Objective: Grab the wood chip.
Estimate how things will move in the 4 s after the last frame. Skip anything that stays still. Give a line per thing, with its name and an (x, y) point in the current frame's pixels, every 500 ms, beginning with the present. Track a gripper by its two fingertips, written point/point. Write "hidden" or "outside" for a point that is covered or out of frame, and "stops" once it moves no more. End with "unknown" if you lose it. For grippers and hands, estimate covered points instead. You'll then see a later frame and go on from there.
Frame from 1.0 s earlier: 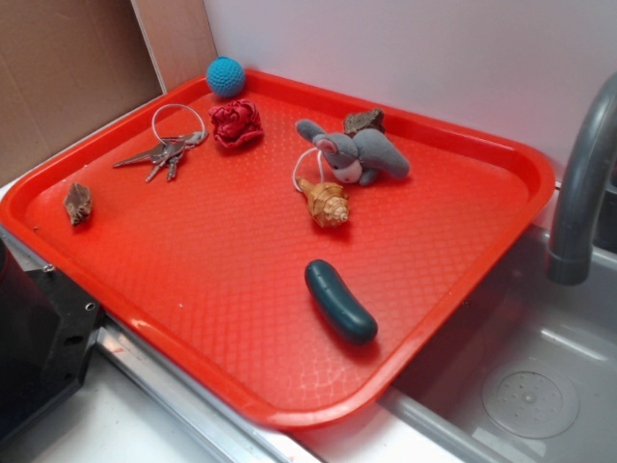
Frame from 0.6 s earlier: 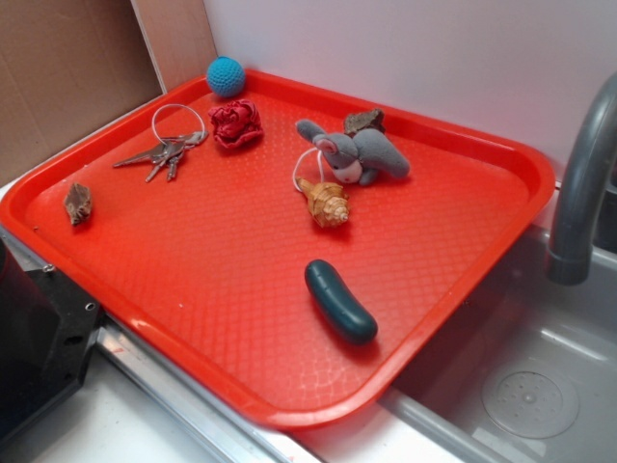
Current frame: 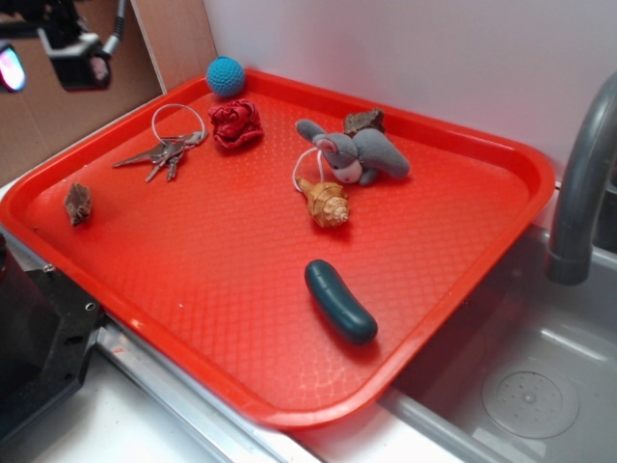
brown wood chip: (78, 204) (78, 204) (80, 204) (84, 205) (88, 210) (102, 147) hidden hidden hidden
black robot gripper: (8, 91)/(81, 88) (31, 164)/(104, 156) (47, 196)/(116, 190) (63, 207)/(122, 203) (74, 205)/(112, 205) (96, 135)/(130, 141) outside outside outside

